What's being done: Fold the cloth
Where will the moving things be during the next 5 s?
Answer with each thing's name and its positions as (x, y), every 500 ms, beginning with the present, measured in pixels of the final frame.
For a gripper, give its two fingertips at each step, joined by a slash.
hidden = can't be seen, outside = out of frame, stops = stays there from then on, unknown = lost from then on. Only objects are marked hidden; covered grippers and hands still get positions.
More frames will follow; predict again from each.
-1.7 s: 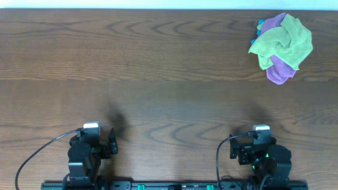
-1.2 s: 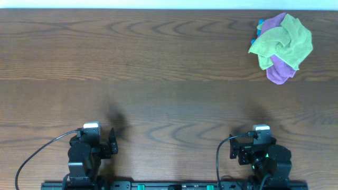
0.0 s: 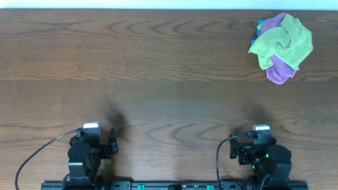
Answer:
light green cloth: (284, 42) (284, 42) (284, 42) (284, 42) (284, 42) (284, 42) (283, 42) (283, 42) (283, 42) (270, 45) (253, 49)
robot's right gripper: (231, 136)/(257, 133) (233, 130)/(260, 128) (246, 99)/(278, 97) (251, 74)/(282, 76) (259, 60)/(288, 66) (277, 37)/(305, 46) (286, 15)/(312, 26) (279, 24)/(299, 37) (282, 33)/(290, 38) (295, 30)/(295, 30) (272, 35)/(272, 35)

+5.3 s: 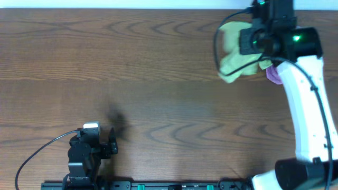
light green cloth: (243, 51) (179, 76) (143, 100) (160, 71) (177, 69) (183, 69) (183, 69) (183, 69) (183, 69) (183, 70) (184, 75)
robot's right gripper: (245, 40)/(245, 40) (180, 67)/(180, 67) (145, 94)/(145, 94) (200, 56)/(224, 48) (191, 54)/(216, 49) (179, 60)/(195, 51) (172, 67)/(184, 59) (171, 62)/(181, 56) (173, 62)/(180, 58) (180, 68)/(180, 68) (195, 80)/(195, 80)

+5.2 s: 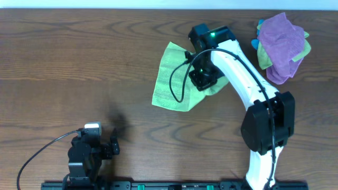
light green cloth: (186, 79) (188, 84) (196, 98) (197, 100) (197, 100) (197, 100) (197, 100) (197, 100) (200, 99) stops
robot's left gripper: (89, 131)/(115, 130) (89, 131)/(115, 129) (92, 133)/(115, 127) (102, 136)/(122, 128) (111, 124)/(134, 118) (133, 115)/(151, 106) (138, 117)/(155, 103) (150, 105)/(165, 94) (161, 108)/(172, 100) (171, 109)/(171, 109) (169, 113)/(170, 113)
robot's right gripper: (203, 90)/(203, 90) (207, 102)/(207, 102) (200, 133)/(222, 129) (201, 127)/(224, 127) (212, 138)/(232, 142) (212, 143)/(229, 150) (212, 142)/(230, 150) (212, 142)/(229, 150) (211, 142)/(230, 150) (213, 146)/(232, 154) (212, 144)/(227, 153)

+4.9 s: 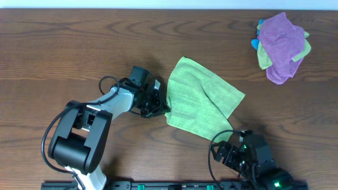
light green cloth: (202, 100) (201, 100) (200, 102) (198, 103) (197, 104) (197, 94) (196, 79) (196, 55) (191, 50) (189, 78) (190, 93)
robot's left gripper: (170, 111)/(170, 111) (169, 114)/(169, 114) (167, 119)/(167, 118) (159, 118)/(159, 118) (159, 117)/(159, 117) (163, 105)/(163, 105) (163, 70)/(164, 70) (157, 35)/(158, 35) (153, 48)/(153, 48) (150, 83)/(151, 83) (154, 103)/(155, 103)
robot's right gripper: (211, 146)/(227, 155) (216, 142)/(231, 152) (220, 138)/(233, 148) (222, 133)/(232, 142) (219, 130)/(219, 130) (214, 106)/(214, 106) (221, 76)/(221, 76) (219, 42)/(219, 42) (219, 52)/(219, 52) (218, 78)/(218, 78) (218, 96)/(218, 96)

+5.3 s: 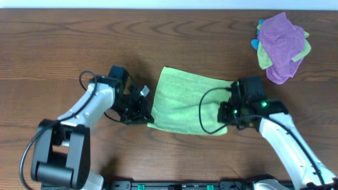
light green cloth: (191, 102) (193, 115) (197, 113) (200, 109) (198, 105) (201, 101) (204, 99) (207, 98) (208, 98) stops
robot's left gripper: (153, 122)/(154, 122) (160, 131)/(161, 131) (161, 118)/(162, 118) (164, 96)/(165, 96) (167, 87)/(167, 87) (170, 84)/(170, 84) (173, 86)/(173, 85) (175, 87)/(176, 87) (176, 89)/(179, 88) (176, 90)/(180, 89) (182, 92)/(183, 92)
robot's right gripper: (218, 117)/(218, 117) (217, 135)/(217, 135) (226, 133)/(226, 133) (230, 122)/(230, 122) (231, 114)/(231, 114) (236, 105)/(236, 105) (238, 99)/(238, 99) (239, 91)/(249, 96) (243, 88)/(254, 93) (239, 101)/(255, 107) (239, 100)/(257, 111)

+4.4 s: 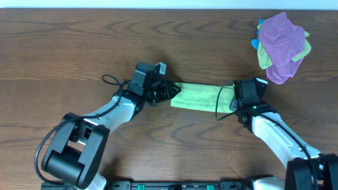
robot's left gripper: (177, 90)/(180, 89) (181, 91)/(181, 91) (180, 89)/(180, 89) (183, 98)/(183, 97) (179, 100)/(179, 100) (179, 101)/(179, 101) (179, 101)/(179, 101) (178, 102)/(179, 102) (178, 103)/(178, 103) (178, 103)/(178, 103) (183, 94)/(183, 94)
robot's right gripper: (240, 99)/(255, 105) (239, 100)/(257, 110) (243, 102)/(258, 116) (237, 110)/(247, 124) (237, 107)/(247, 119) (238, 99)/(246, 110) (238, 93)/(245, 102) (236, 97)/(236, 97) (236, 91)/(236, 91) (236, 94)/(236, 94) (239, 96)/(239, 96)

